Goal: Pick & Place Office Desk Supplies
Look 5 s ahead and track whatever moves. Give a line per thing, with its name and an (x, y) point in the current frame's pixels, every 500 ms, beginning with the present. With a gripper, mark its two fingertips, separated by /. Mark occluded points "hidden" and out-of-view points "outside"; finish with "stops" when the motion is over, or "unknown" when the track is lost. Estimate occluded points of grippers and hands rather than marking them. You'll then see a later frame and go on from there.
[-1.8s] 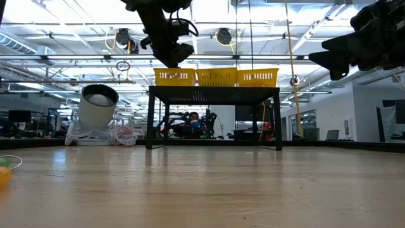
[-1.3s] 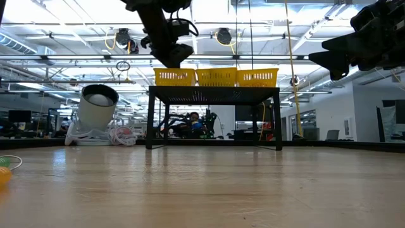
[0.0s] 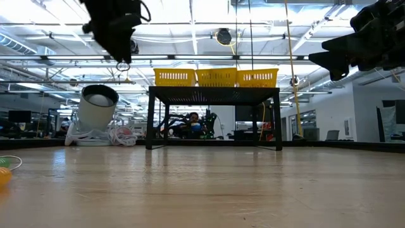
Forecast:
orange plastic carabiner clip: (0, 176) (0, 176) (0, 176) (0, 176) (0, 176) (0, 176) (0, 176) (3, 176) (12, 175) (57, 160) (190, 108)
robot's left gripper: (123, 61)/(131, 63) (132, 102)/(135, 93) (147, 88)/(138, 70) (151, 94)/(136, 67) (141, 97)/(126, 59) (71, 124)/(52, 109) (23, 161)/outside (6, 179)/outside (17, 194)/(9, 197) (97, 150)/(97, 150) (201, 92)/(201, 92)

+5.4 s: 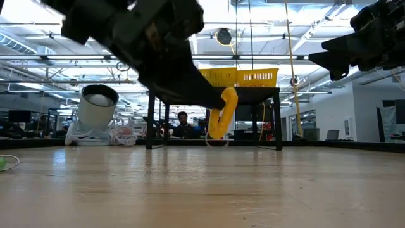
orange plastic carabiner clip: (222, 115) (186, 109) (154, 101) (144, 86) (156, 61) (168, 53) (173, 59) (177, 65) (179, 67) hidden hidden
robot's left gripper: (223, 103)/(223, 103) (176, 93)/(176, 92) (155, 96)/(155, 96) (138, 82)/(138, 82) (156, 51)/(157, 51) (170, 39)/(170, 40) (171, 58)/(171, 58) (171, 59)/(176, 60) (166, 60)/(178, 62) (172, 66)/(184, 64) (185, 55)/(193, 49)

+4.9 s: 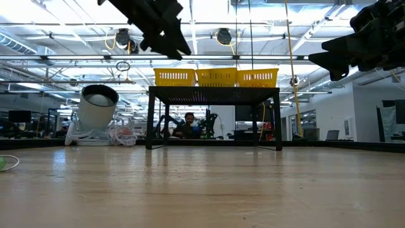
green plastic carabiner clip: (1, 163) (1, 163) (1, 163) (1, 163) (1, 163) (1, 163) (2, 163) (16, 157) (45, 128) (78, 89) (105, 73)
robot's left gripper: (181, 58)/(190, 53) (183, 65)/(182, 53) (180, 67)/(166, 41) (149, 103)/(128, 65) (75, 155)/(38, 120) (15, 153)/outside (22, 179)/outside (29, 177)/(26, 178) (91, 109)/(90, 109) (93, 92)/(93, 92) (113, 81)/(113, 81)

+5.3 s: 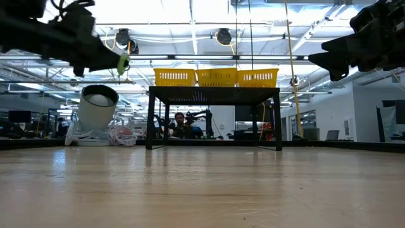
green plastic carabiner clip: (122, 64) (144, 42) (177, 59) hidden hidden hidden hidden hidden hidden hidden hidden
robot's left gripper: (129, 63)/(129, 63) (147, 43)/(148, 42) (176, 57)/(176, 57) (178, 74)/(180, 73) (173, 74)/(183, 72) (163, 39)/(173, 33) (112, 11)/(116, 2) (100, 39)/(101, 28) (109, 41)/(99, 28) (97, 36)/(85, 24) (103, 44)/(92, 33)

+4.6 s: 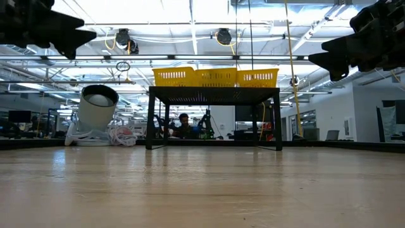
robot's left gripper: (98, 36)/(85, 24) (103, 44)/(90, 34) (103, 58)/(90, 51) stops

